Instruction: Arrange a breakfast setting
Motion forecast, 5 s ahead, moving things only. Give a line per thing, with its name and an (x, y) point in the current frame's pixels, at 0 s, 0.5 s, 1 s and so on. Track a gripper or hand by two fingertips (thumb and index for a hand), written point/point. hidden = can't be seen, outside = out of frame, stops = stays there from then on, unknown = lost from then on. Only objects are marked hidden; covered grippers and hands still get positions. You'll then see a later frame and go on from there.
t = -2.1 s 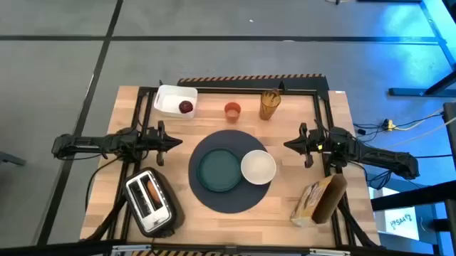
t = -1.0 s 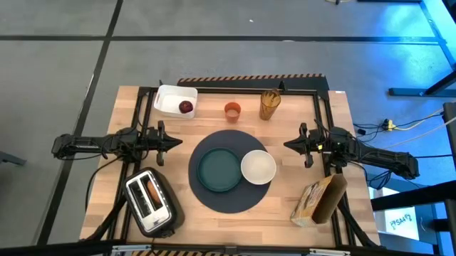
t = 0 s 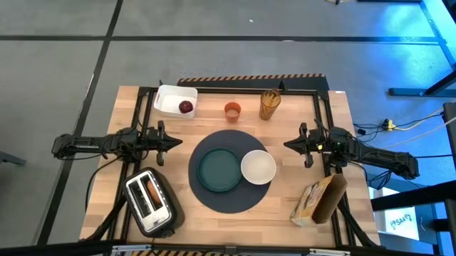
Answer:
robot's left gripper: (183, 142)/(183, 142) (183, 142)/(183, 142) (182, 141)/(182, 141) (177, 129)/(177, 129) (187, 117)/(189, 119) (199, 101)/(202, 106) (212, 118)/(212, 124) (218, 136)/(218, 142) (222, 135)/(222, 140) (221, 125)/(223, 130) (222, 123)/(223, 128)
robot's right gripper: (284, 144)/(284, 144) (285, 136)/(285, 136) (295, 115)/(295, 115) (300, 109)/(300, 109) (289, 117)/(290, 116) (287, 109)/(291, 106) (295, 122)/(304, 119) (301, 161)/(309, 159) (322, 185)/(330, 183) (324, 190)/(332, 188) (319, 195)/(327, 194)

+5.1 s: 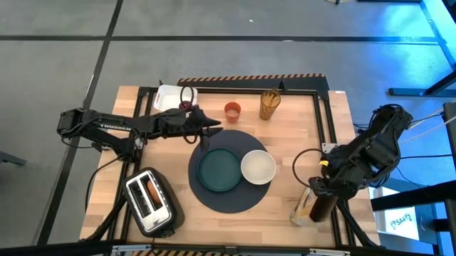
panda cereal box: (318, 201) (318, 201) (318, 201) (318, 202) (322, 204) (323, 199) (308, 184) (304, 177) (303, 186) stops
hand on the left: outside outside outside outside (50, 188)/(50, 199) (54, 132)/(56, 142) (74, 81)/(75, 91) (90, 90)/(86, 99) (95, 49)/(91, 58) outside outside
robot's left gripper: (222, 124)/(224, 129) (222, 126)/(224, 131) (222, 127)/(224, 133) (222, 127)/(224, 133) (222, 127)/(223, 132) (225, 121)/(226, 128) (227, 115)/(228, 122) (246, 146)/(245, 152) (266, 157)/(265, 164) (278, 162)/(274, 180) (290, 177)/(285, 194)
robot's right gripper: (320, 196)/(328, 195) (318, 189)/(326, 189) (318, 195)/(326, 194) (313, 192)/(321, 192) (320, 196)/(320, 196) (316, 186)/(316, 186) (307, 173)/(307, 173) (308, 171)/(308, 171) (307, 182)/(307, 182) (307, 182)/(307, 182) (305, 188)/(307, 182)

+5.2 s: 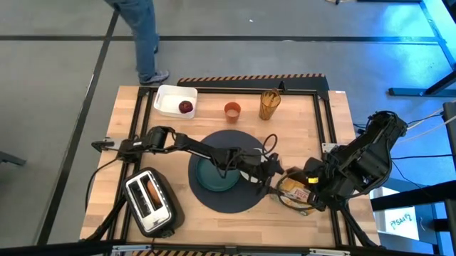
panda cereal box: (300, 188) (306, 189) (311, 189) (299, 176) (276, 154) (253, 132) (239, 128) (235, 128) stops
hand on the left: outside outside outside outside outside outside (35, 15)/(36, 21) (38, 41)/(37, 48) (42, 85)/(39, 92) (47, 128)/(41, 137) outside
hand on the right: outside outside outside outside outside (139, 9)/(145, 12) (105, 19)/(111, 22) outside outside outside outside
robot's left gripper: (289, 178)/(284, 194) (286, 183)/(284, 189) (287, 188)/(287, 188) (287, 170)/(287, 170) (250, 137)/(250, 138) (233, 131)/(233, 131) (229, 125)/(229, 125) (226, 134)/(226, 134) (231, 137)/(231, 137) (233, 135)/(233, 135) (233, 132)/(233, 132)
robot's right gripper: (304, 187)/(306, 180) (301, 183)/(303, 177) (308, 167)/(308, 165) (317, 146)/(317, 146) (314, 136)/(314, 136) (305, 144)/(305, 144) (305, 159)/(305, 159) (307, 156)/(307, 156) stops

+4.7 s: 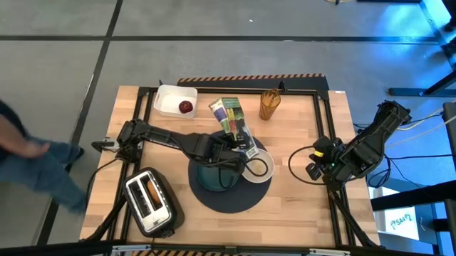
robot's right gripper: (308, 157)/(308, 157) (308, 157)/(308, 157) (309, 155)/(309, 155) (311, 153)/(311, 153) (311, 151)/(311, 151) (310, 149)/(310, 149) (308, 146)/(308, 146) stops

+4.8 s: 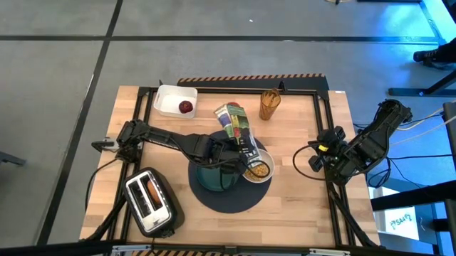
panda cereal box: (238, 133) (238, 130) (241, 133) (236, 133) (230, 137) (228, 137) (238, 137) (247, 137) (257, 139) (271, 156) (261, 137)
robot's left gripper: (237, 139)/(237, 139) (236, 136)/(236, 136) (237, 139)/(237, 139) (233, 138)/(233, 138) (228, 142)/(227, 142) (223, 139)/(223, 139) (222, 144)/(222, 144) (227, 141)/(227, 142) (233, 135)/(233, 135) (249, 148)/(249, 148) (237, 134)/(237, 134)
robot's right gripper: (307, 144)/(307, 144) (307, 143)/(307, 143) (307, 144)/(308, 144) (308, 145)/(308, 144) (308, 145)/(308, 145) (307, 144)/(307, 144) (304, 128)/(304, 128) (306, 123)/(306, 123) (316, 119)/(316, 119) (323, 103)/(326, 96) (331, 102)/(332, 91)

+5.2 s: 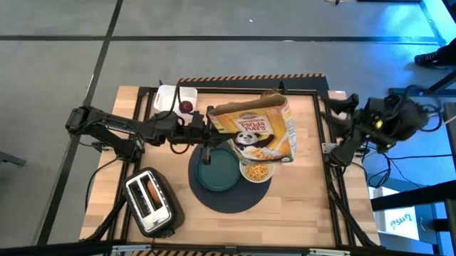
panda cereal box: (256, 130) (256, 134) (252, 131) (253, 126) (254, 127) (257, 140) (256, 138) (254, 135) (256, 137) (268, 143) (282, 147)
robot's left gripper: (237, 133)/(237, 133) (237, 132)/(237, 132) (237, 127)/(237, 127) (237, 126)/(237, 126) (238, 128)/(238, 128) (239, 141)/(239, 141) (239, 139)/(239, 140) (243, 128)/(243, 131) (244, 128)/(244, 129) (262, 144)/(262, 144) (289, 156)/(289, 160)
robot's right gripper: (321, 114)/(322, 101) (289, 123)/(292, 110) (273, 133)/(272, 122) (292, 124)/(290, 109) (270, 124)/(271, 104) (251, 136)/(251, 118) (254, 128)/(254, 127) (255, 126)/(255, 126) (260, 123)/(260, 123) (279, 137)/(279, 137) (309, 145)/(309, 145)

